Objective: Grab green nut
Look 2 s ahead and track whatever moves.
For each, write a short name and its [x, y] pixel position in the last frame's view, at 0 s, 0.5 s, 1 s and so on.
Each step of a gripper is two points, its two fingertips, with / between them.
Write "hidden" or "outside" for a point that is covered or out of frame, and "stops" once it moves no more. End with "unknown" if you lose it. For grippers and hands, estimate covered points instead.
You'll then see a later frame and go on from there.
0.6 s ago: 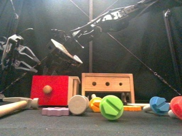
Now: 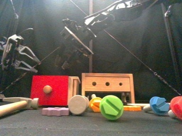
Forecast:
right gripper: [57, 66]/[63, 69] [79, 75]/[86, 77] [85, 91]/[93, 92] [86, 100]/[97, 100] [88, 103]/[100, 103]

